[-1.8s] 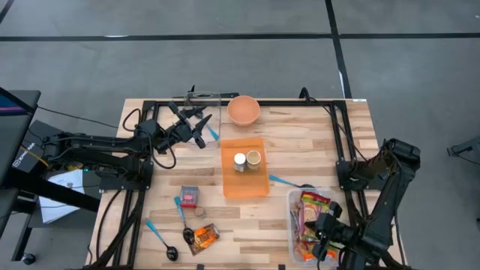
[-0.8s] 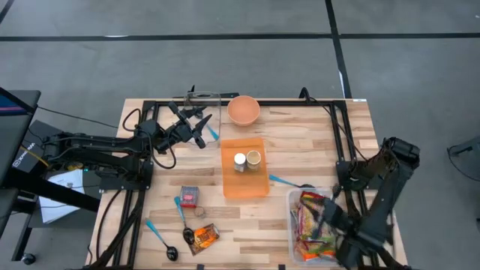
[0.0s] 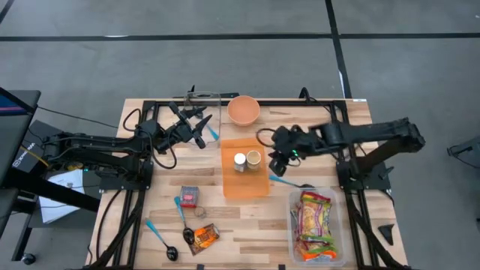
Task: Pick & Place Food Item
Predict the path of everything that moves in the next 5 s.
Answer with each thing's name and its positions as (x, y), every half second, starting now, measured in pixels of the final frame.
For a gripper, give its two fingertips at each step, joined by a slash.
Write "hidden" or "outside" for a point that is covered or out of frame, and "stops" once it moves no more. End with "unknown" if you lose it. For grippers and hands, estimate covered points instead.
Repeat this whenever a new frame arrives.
blue-handled spoon: (293, 183) (293, 183) (293, 183) (293, 183) (293, 183) (293, 183) (293, 182) (294, 178) (288, 161) (276, 144) (267, 143)
robot's left gripper: (208, 107)/(212, 114) (208, 108)/(212, 114) (208, 108)/(212, 114) (208, 108)/(212, 114) (208, 108)/(212, 114) (208, 108)/(212, 114) (208, 108)/(212, 114) (208, 108)/(212, 114) (208, 108)/(212, 114) (215, 122)/(218, 129) (221, 135)/(221, 144)
robot's right gripper: (269, 156)/(272, 150) (275, 171)/(280, 164) (284, 178)/(289, 171) (289, 183)/(295, 176) (291, 187)/(296, 181) (293, 188)/(298, 182) (296, 184)/(296, 184) (294, 179)/(294, 179) (290, 162)/(290, 162) (275, 144)/(275, 144) (262, 139)/(262, 139)

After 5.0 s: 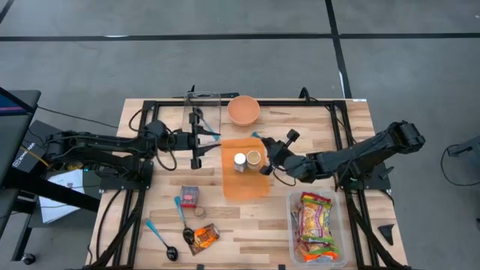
blue-handled spoon: (267, 143) (251, 147) (245, 146) (242, 144) (243, 143) (241, 139) (235, 131) (207, 115) (194, 106) (192, 106) (193, 112)
robot's left gripper: (221, 135)/(221, 144) (227, 138)/(226, 147) (229, 139)/(230, 148) (235, 149)/(235, 160) (241, 146)/(243, 155) (239, 149)/(239, 149) (232, 138)/(232, 138) (207, 122)/(207, 122) (199, 117)/(199, 117) (194, 114)/(195, 114) (194, 113)/(195, 113)
robot's right gripper: (262, 139)/(262, 139) (250, 146)/(250, 146) (243, 149)/(243, 149) (240, 146)/(240, 146) (239, 144)/(239, 144) (239, 145)/(239, 145) (240, 141)/(240, 140) (249, 130)/(252, 126) (251, 124)/(255, 120) stops

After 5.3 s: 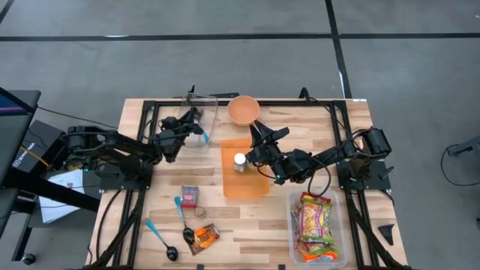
blue-handled spoon: (197, 121) (207, 127) (207, 127) (207, 127) (207, 127) (207, 127) (208, 127) stops
robot's left gripper: (190, 111)/(192, 111) (188, 109)/(193, 110) (166, 112)/(166, 112) (179, 105)/(180, 105) (185, 108)/(185, 108) (163, 126)/(163, 126) (169, 133)/(169, 133) (174, 130)/(174, 130) (176, 132)/(176, 132) (174, 126)/(174, 126) (182, 125)/(182, 125)

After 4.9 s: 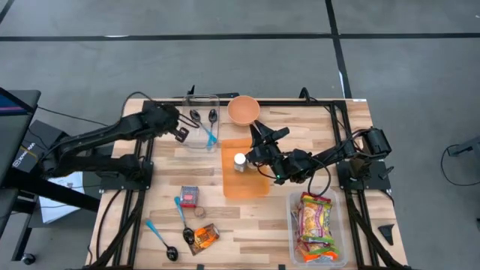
small clear spice jar: (199, 212) (199, 212) (199, 212) (199, 212) (199, 212) (199, 212) (199, 212) hidden hidden hidden (233, 183)
robot's left gripper: (177, 120)/(177, 120) (194, 150)/(194, 151) (199, 166)/(197, 172) (211, 200)/(207, 213) (203, 203)/(201, 215) (201, 207)/(199, 219) (200, 210)/(198, 222) (200, 210)/(197, 222) (200, 210)/(197, 222) (203, 207)/(201, 216) (224, 189)/(223, 199)
robot's right gripper: (251, 124)/(255, 121) (251, 124)/(255, 120) (261, 123)/(265, 119) (284, 130)/(290, 126) stops

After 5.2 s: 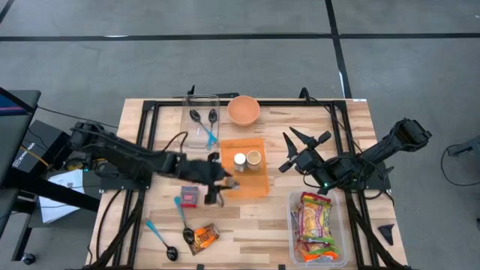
small clear spice jar: (233, 183) (234, 181) (235, 180) (234, 177) (233, 175) (233, 173) (233, 173) stops
robot's left gripper: (232, 177)/(232, 186) (235, 172)/(235, 180) (234, 175)/(234, 183) (233, 172)/(234, 180) (231, 168)/(233, 178) (233, 166)/(235, 175) (237, 180)/(237, 180) (235, 177)/(235, 177) (235, 173)/(235, 173) (234, 171)/(234, 171) (207, 193)/(206, 197)

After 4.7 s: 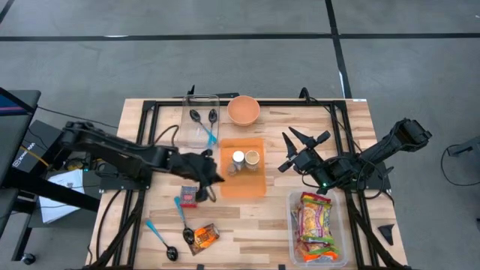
red-lidded spice tin: (189, 197) (189, 197) (189, 197) (196, 197) (201, 194) (201, 194) (200, 193) (197, 191) (194, 189) stops
robot's left gripper: (224, 181)/(224, 181) (197, 199)/(196, 210) (178, 199)/(180, 214) (189, 204)/(190, 218) (197, 201)/(195, 215) (194, 191)/(194, 205) (192, 189)/(192, 203) (192, 189)/(193, 203) (191, 189)/(192, 203) (186, 186)/(187, 200) (184, 187)/(186, 200)

